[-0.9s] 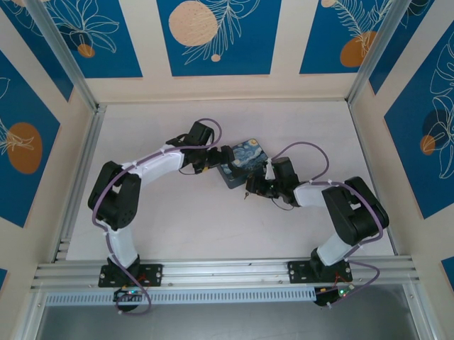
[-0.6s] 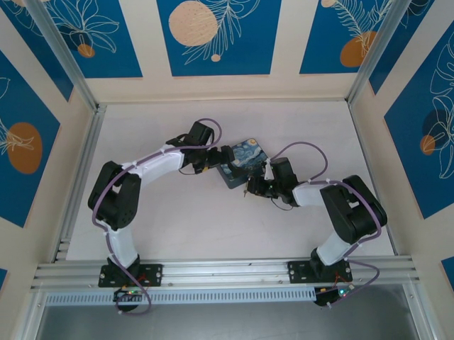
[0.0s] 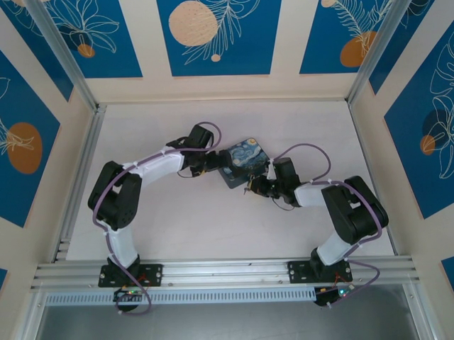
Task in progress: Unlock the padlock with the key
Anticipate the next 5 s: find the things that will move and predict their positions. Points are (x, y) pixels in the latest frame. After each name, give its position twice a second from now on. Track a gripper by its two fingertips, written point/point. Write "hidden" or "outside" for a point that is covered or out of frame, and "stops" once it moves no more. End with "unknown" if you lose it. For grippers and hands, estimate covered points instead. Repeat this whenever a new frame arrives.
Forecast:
small blue padlock: (250, 183) (252, 183) (253, 180) (257, 174) (264, 169) (278, 181) (283, 184) stops
small metal keys: (246, 190) (247, 190) (248, 188) (252, 182) (257, 175) (270, 183) stops
robot's left gripper: (206, 170)/(228, 163) (204, 171)/(227, 167) (206, 171)/(228, 167) (208, 170)/(229, 166) (208, 169)/(230, 165) (206, 171)/(229, 168) (191, 160)/(216, 156) (128, 158)/(157, 157) (124, 173)/(149, 171) (133, 164)/(158, 165) (134, 164)/(159, 165)
robot's right gripper: (252, 185)/(252, 185) (253, 185)/(253, 186) (254, 182)/(254, 182) (257, 177)/(257, 177) (264, 170)/(264, 170) (279, 179)/(281, 183) (288, 166)/(298, 183) (308, 152)/(327, 168) (302, 160)/(325, 167) (288, 158)/(310, 158) (286, 158)/(308, 157)

